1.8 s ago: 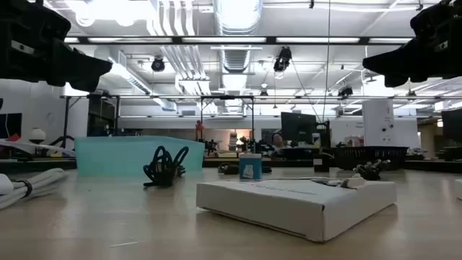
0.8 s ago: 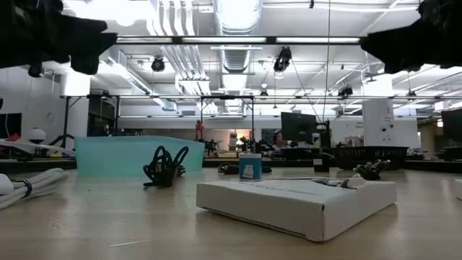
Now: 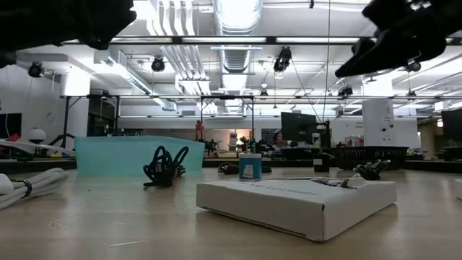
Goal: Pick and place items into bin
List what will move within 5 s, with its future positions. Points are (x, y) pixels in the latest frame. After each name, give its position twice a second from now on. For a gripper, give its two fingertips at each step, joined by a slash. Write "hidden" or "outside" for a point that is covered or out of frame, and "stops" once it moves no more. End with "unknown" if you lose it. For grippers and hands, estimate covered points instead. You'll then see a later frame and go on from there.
short black bundled cable: (372, 170) (372, 170) (370, 170) (368, 171) (365, 168) (340, 135) (289, 85) (264, 60) (263, 52) (264, 47) (264, 42)
robot's left gripper: (141, 18)/(136, 11) (148, 27)/(145, 22) (154, 28)/(151, 24) (156, 29)/(154, 26) (156, 31)/(155, 28) (156, 31)/(155, 29) (168, 41)/(166, 41) (209, 13)/(211, 8) (245, 14)/(251, 9) (248, 24)/(255, 20) (252, 22)/(254, 21)
robot's right gripper: (344, 77)/(334, 79) (357, 112)/(339, 114) (388, 164)/(361, 162) (383, 179)/(363, 174) (377, 177)/(376, 177) (350, 134)/(349, 134) (265, 70)/(265, 70) (257, 58)/(257, 58) (255, 50)/(255, 50) (257, 42)/(257, 42) (256, 39)/(257, 39)

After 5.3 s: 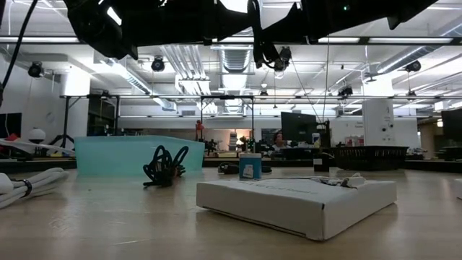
short black bundled cable: (263, 40) (256, 32) (232, 53) (209, 74) (185, 95) (175, 115) (167, 126) (162, 126) hidden hidden hidden
robot's left gripper: (255, 19)/(255, 19) (249, 12)/(250, 12) (228, 41)/(228, 41) (204, 77)/(204, 77) (192, 86)/(192, 86) (176, 117)/(176, 117) (171, 124)/(171, 124) (170, 123)/(169, 124) (188, 108)/(187, 111) (229, 83)/(222, 77) (227, 128)/(222, 126)
robot's right gripper: (257, 38)/(257, 38) (261, 44)/(261, 45) (284, 86)/(284, 87) (300, 111)/(299, 110) (302, 114)/(302, 114) (302, 114)/(302, 114) (303, 115)/(302, 114) (303, 115)/(302, 114) (303, 115)/(302, 114) (303, 115)/(302, 114) (306, 119)/(305, 119)

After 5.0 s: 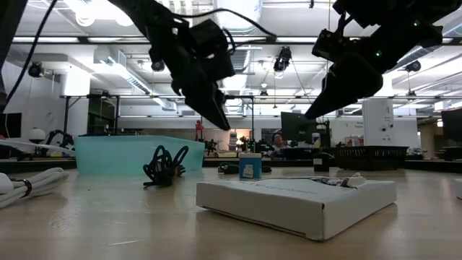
black coiled cable: (243, 169) (243, 169) (243, 169) (243, 169) (244, 169) (242, 165) (232, 145) (208, 124) (169, 134) hidden hidden
robot's left gripper: (227, 128)/(222, 126) (229, 136)/(224, 134) (230, 156)/(231, 157) (227, 160)/(229, 161) (225, 172)/(226, 173) (223, 172)/(223, 172) (220, 140)/(221, 140) (193, 113)/(193, 113) (152, 127)/(153, 128) (143, 130)/(146, 134) (175, 122)/(168, 125)

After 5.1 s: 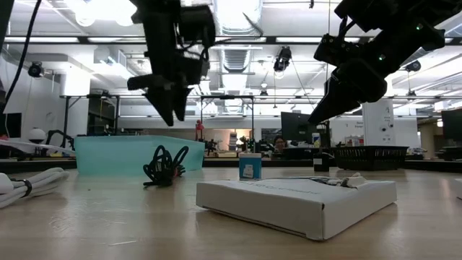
black cable with red tie: (165, 168) (165, 168) (167, 170) (169, 171) (185, 153) (202, 105) (198, 94) (185, 113) (176, 123) (173, 126) hidden
robot's left gripper: (180, 120)/(170, 123) (181, 121)/(159, 125) (178, 155)/(154, 162) (180, 181)/(158, 187) (178, 174)/(175, 175) (206, 106)/(203, 107) (200, 99)/(199, 100) (183, 121)/(183, 121) (181, 123)/(182, 123) (168, 129)/(169, 130) (160, 131)/(162, 132)

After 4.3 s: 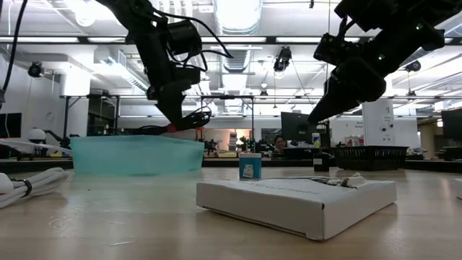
robot's left gripper: (179, 126)/(179, 126) (161, 132)/(161, 132) (167, 127)/(167, 128) (175, 108)/(152, 108) (112, 109)/(68, 111) (108, 139)/(64, 145) (111, 133)/(75, 134) (83, 178)/(46, 176) (110, 142)/(77, 138) (75, 134)/(33, 120) (29, 196)/outside

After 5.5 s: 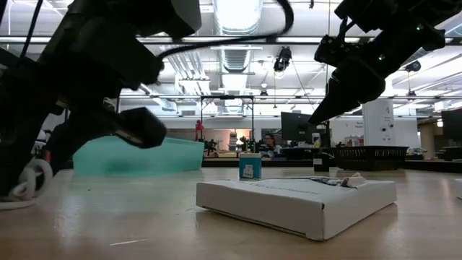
white bundled cable: (22, 186) (126, 117) (150, 100) hidden hidden hidden hidden hidden hidden hidden hidden
robot's left gripper: (17, 194)/(5, 192) (134, 121)/(131, 121) (163, 99)/(162, 99) (158, 118)/(156, 117) (191, 81)/(187, 76) (155, 19)/(151, 13) (130, 4)/outside (128, 1)/outside (129, 3)/outside (130, 4)/outside (133, 9)/(128, 1)
robot's right gripper: (310, 124)/(309, 124) (309, 124)/(309, 124) (309, 123)/(309, 123) (311, 127)/(311, 126) (312, 127)/(311, 127) (300, 114)/(300, 115) (263, 98)/(266, 102) (244, 137)/(250, 136) (244, 157)/(250, 154) (244, 164)/(249, 160) (245, 161)/(248, 161)

